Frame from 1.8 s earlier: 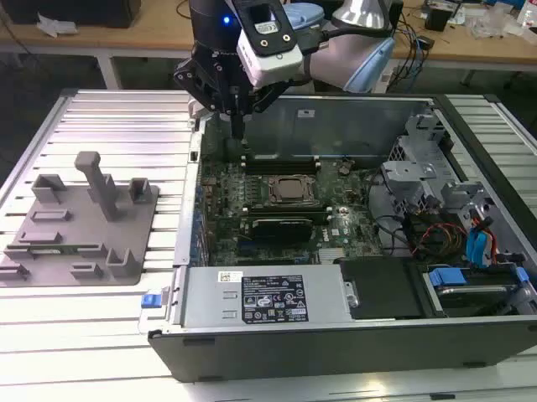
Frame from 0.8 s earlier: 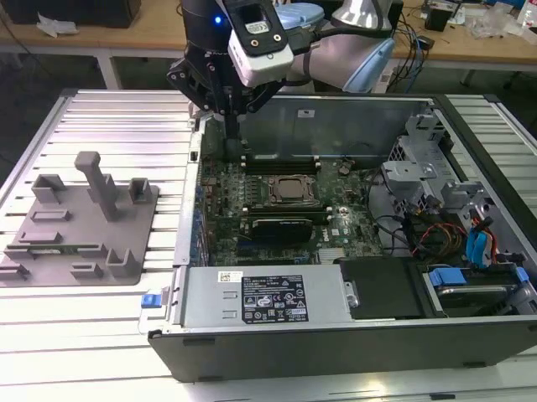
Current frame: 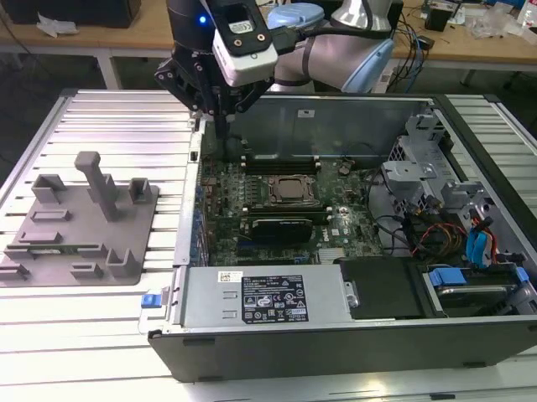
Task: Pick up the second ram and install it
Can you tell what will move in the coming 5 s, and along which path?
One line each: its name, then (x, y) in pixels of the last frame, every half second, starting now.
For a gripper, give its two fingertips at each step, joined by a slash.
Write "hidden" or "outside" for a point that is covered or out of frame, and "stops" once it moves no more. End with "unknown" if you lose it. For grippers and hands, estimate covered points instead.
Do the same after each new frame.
gripper: (220, 152)/(220, 152) (202, 152)/(202, 152) (185, 153)/(185, 153) (174, 154)/(174, 154) (160, 156)/(160, 156) (150, 158)/(150, 158) (137, 160)/(137, 160) (122, 163)/(122, 163) (117, 168)/(117, 168) (109, 174)/(109, 174) (102, 179)/(102, 179)

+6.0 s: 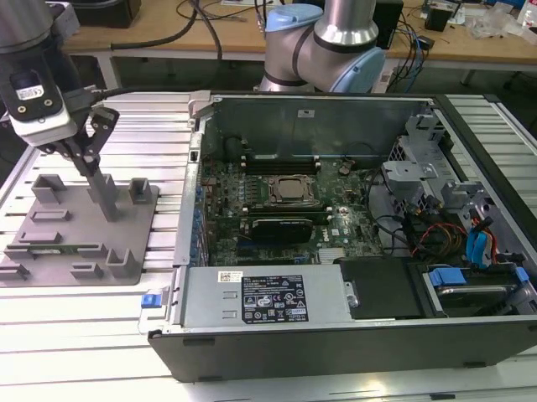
gripper: (90, 188)/(90, 188) (80, 194)/(80, 194) (67, 199)/(67, 199) (58, 204)/(58, 204) (50, 213)/(50, 213) (45, 217)/(45, 217) (40, 222)/(40, 222) stops

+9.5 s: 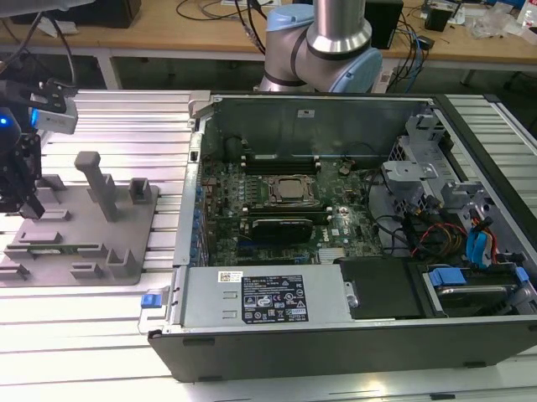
gripper: (34, 232)/(34, 232) (33, 234)/(33, 234) (33, 238)/(33, 238) (34, 241)/(34, 241) (34, 246)/(34, 246) (33, 249)/(33, 249) (34, 252)/(34, 252) (35, 255)/(35, 255) (35, 256)/(35, 256) stops

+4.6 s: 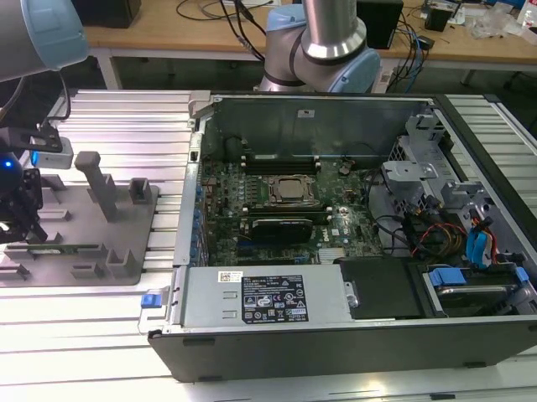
gripper: (36, 257)/(36, 257) (38, 252)/(34, 262) (38, 254)/(34, 264) (39, 257)/(36, 267) (42, 259)/(39, 270) (42, 259)/(40, 269) (42, 259)/(40, 269) (42, 262)/(40, 267) stops

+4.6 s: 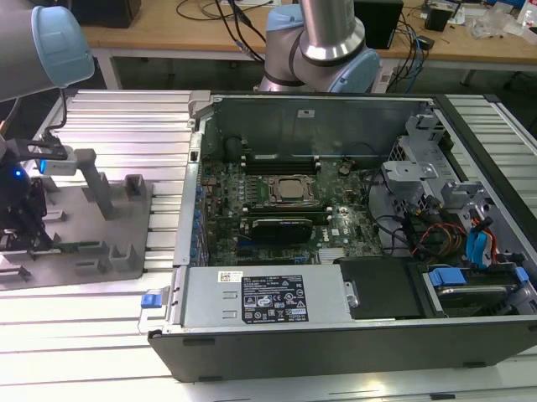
green RAM stick: (54, 248) (53, 248) (52, 247) (51, 247) (52, 247) (49, 242) (44, 236) (39, 228) (36, 224) (24, 206) (14, 191)
gripper: (41, 263)/(41, 263) (40, 263)/(40, 263) (39, 261)/(39, 261) (39, 261)/(39, 261) (40, 261)/(40, 261) (38, 259)/(38, 259) (32, 251)/(32, 251) (25, 243)/(25, 243) (22, 238)/(22, 238) (12, 224)/(12, 224) outside

